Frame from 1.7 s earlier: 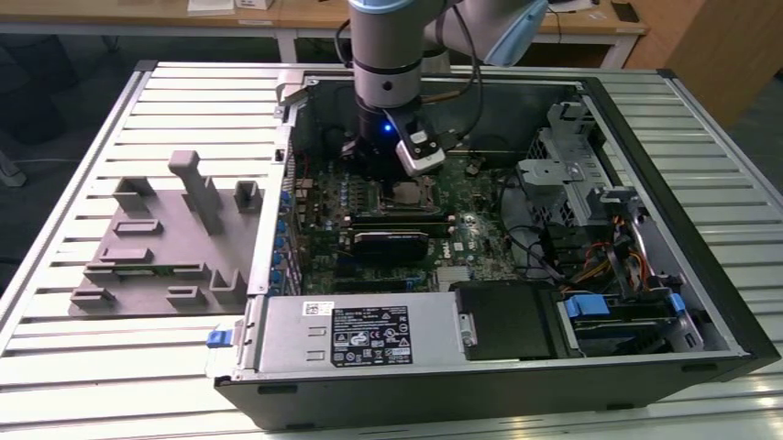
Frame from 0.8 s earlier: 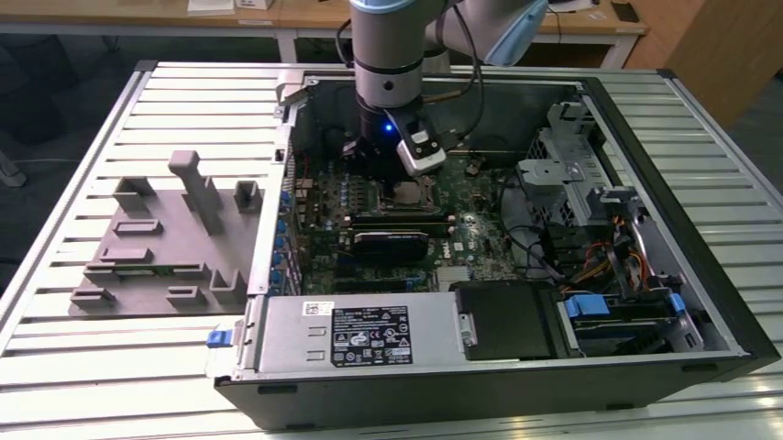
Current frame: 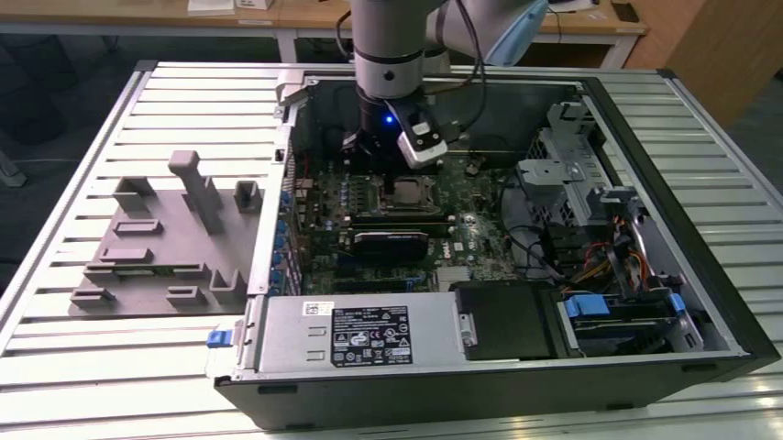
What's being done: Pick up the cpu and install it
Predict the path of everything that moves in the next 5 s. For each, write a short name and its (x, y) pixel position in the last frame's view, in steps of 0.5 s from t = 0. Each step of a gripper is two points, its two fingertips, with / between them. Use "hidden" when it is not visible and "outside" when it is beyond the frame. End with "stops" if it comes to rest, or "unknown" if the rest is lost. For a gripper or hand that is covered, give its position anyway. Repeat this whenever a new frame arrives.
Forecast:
gripper: (390, 190)/(390, 190) (390, 184)/(390, 184) (391, 180)/(390, 180) (391, 180)/(390, 180) (394, 180)/(394, 180) (402, 179)/(401, 179) (409, 179)/(408, 179) stops

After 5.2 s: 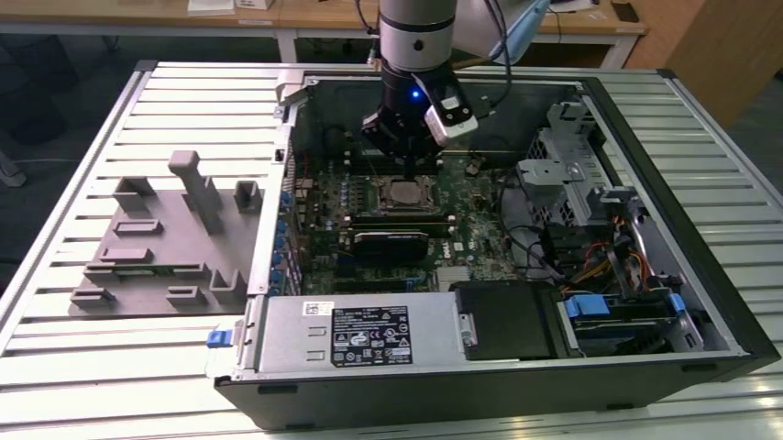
gripper: (410, 175)/(409, 175) (407, 175)/(407, 175) (402, 175)/(402, 175) (397, 175)/(397, 175) (393, 175)/(393, 175) (389, 175)/(388, 175) (383, 175)/(383, 175) (379, 175)/(379, 175) (375, 175)/(374, 175) (371, 175)/(370, 175) (366, 175)/(366, 175)

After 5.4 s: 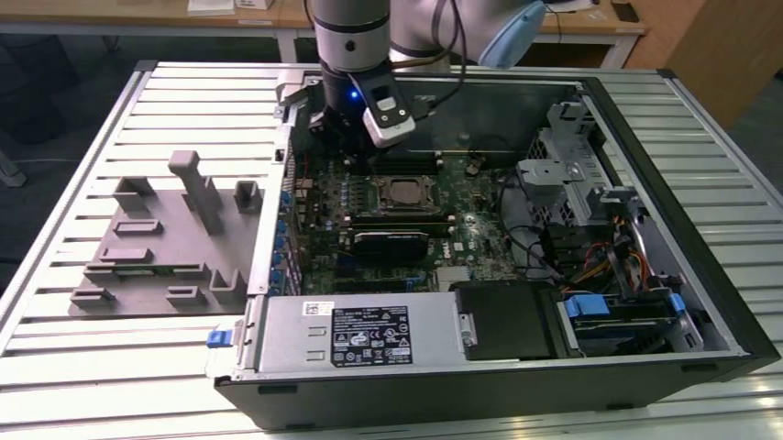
gripper: (364, 173)/(364, 173) (362, 169)/(361, 169) (357, 166)/(357, 166) (355, 161)/(355, 161) (354, 154)/(354, 154) (354, 150)/(354, 150) (354, 149)/(354, 149) (356, 149)/(355, 149) (361, 149)/(360, 149) (366, 149)/(366, 149) (372, 149)/(371, 149)

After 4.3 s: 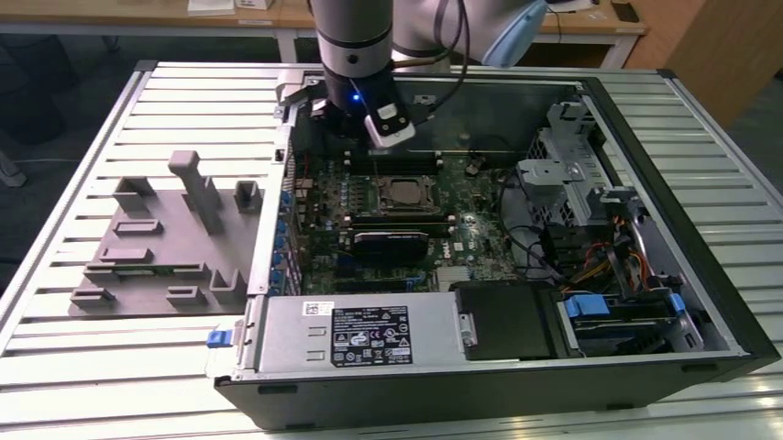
metal CPU socket lever: (378, 160) (383, 162) (387, 164) (392, 166) (397, 168) stops
gripper: (364, 149)/(364, 149) (370, 149)/(369, 149) (375, 149)/(375, 149) (380, 149)/(380, 149) (386, 149)/(386, 149) (390, 149)/(390, 149) (391, 149)/(390, 149) (391, 150)/(391, 150) stops

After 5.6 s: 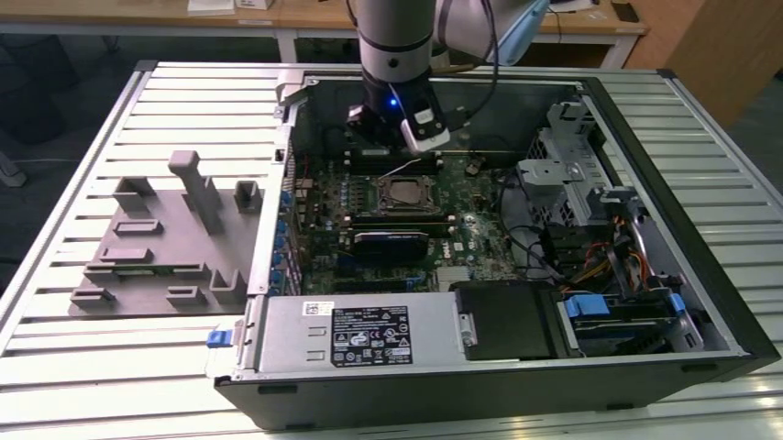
gripper: (396, 158)/(396, 158) (398, 160)/(398, 160) (400, 161)/(400, 161) (402, 162)/(402, 162) (405, 162)/(404, 162) (408, 163)/(408, 163) stops

